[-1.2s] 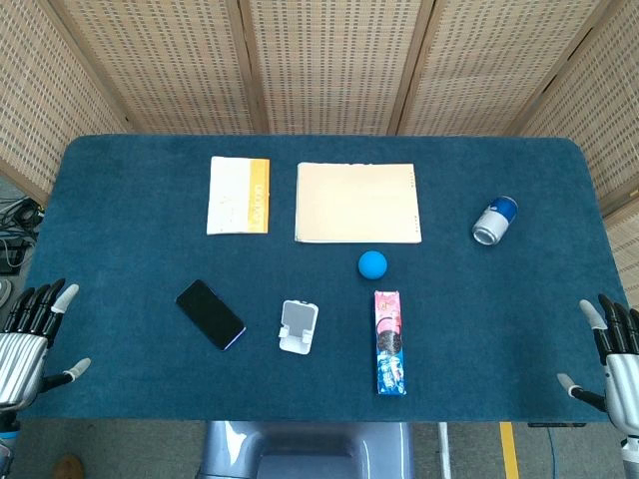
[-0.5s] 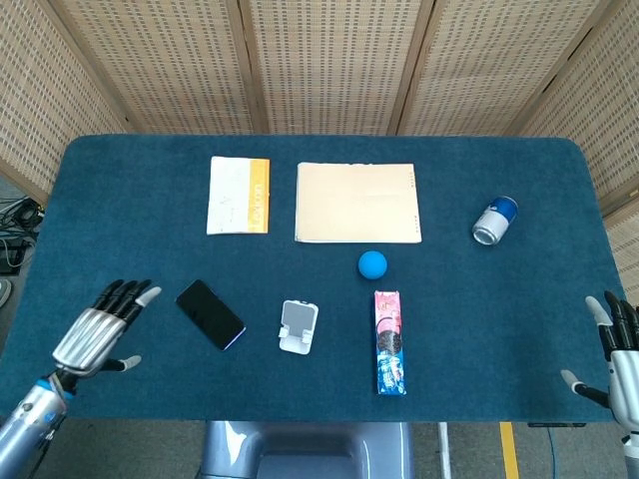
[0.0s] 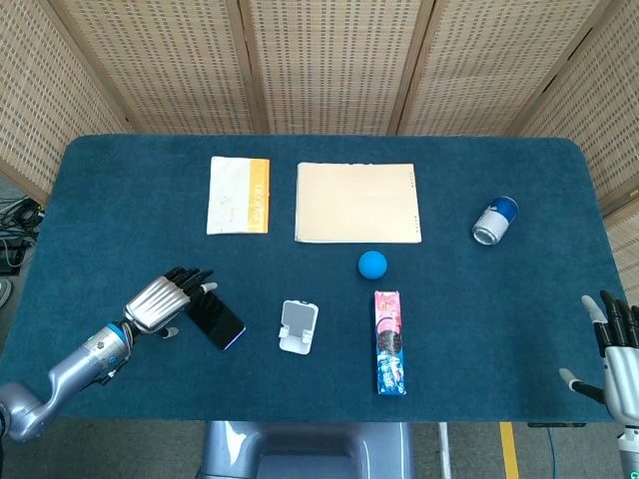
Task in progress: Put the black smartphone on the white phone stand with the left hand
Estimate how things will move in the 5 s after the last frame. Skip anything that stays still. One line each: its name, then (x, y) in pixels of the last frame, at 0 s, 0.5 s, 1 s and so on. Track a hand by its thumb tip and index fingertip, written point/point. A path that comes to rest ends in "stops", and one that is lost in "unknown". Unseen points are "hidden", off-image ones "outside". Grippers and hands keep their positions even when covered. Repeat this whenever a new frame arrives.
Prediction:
black smartphone: (211, 314) (211, 314) (211, 314) (211, 314) (211, 303) (231, 288) (281, 291) (298, 300) (299, 304) (297, 308) (296, 310)
left robot hand: (177, 330)/(216, 285) (191, 335)/(233, 299) (199, 337)/(239, 305) (203, 337)/(239, 307) (203, 327)/(238, 298) (219, 309)/(258, 295) (264, 297)/(305, 316) (280, 303)/(319, 325) (280, 306)/(319, 329) (278, 309)/(316, 332) (277, 310)/(317, 335)

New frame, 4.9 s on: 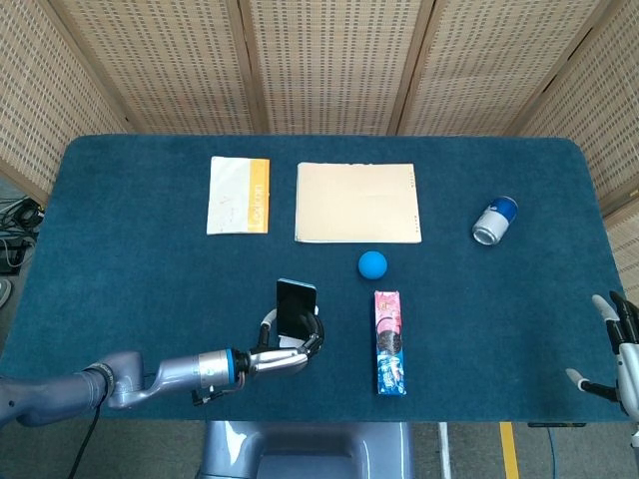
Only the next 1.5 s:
left robot hand: (277, 310)/(315, 334) (278, 310)/(326, 337) (264, 300)/(333, 326) (171, 314)/(181, 264)

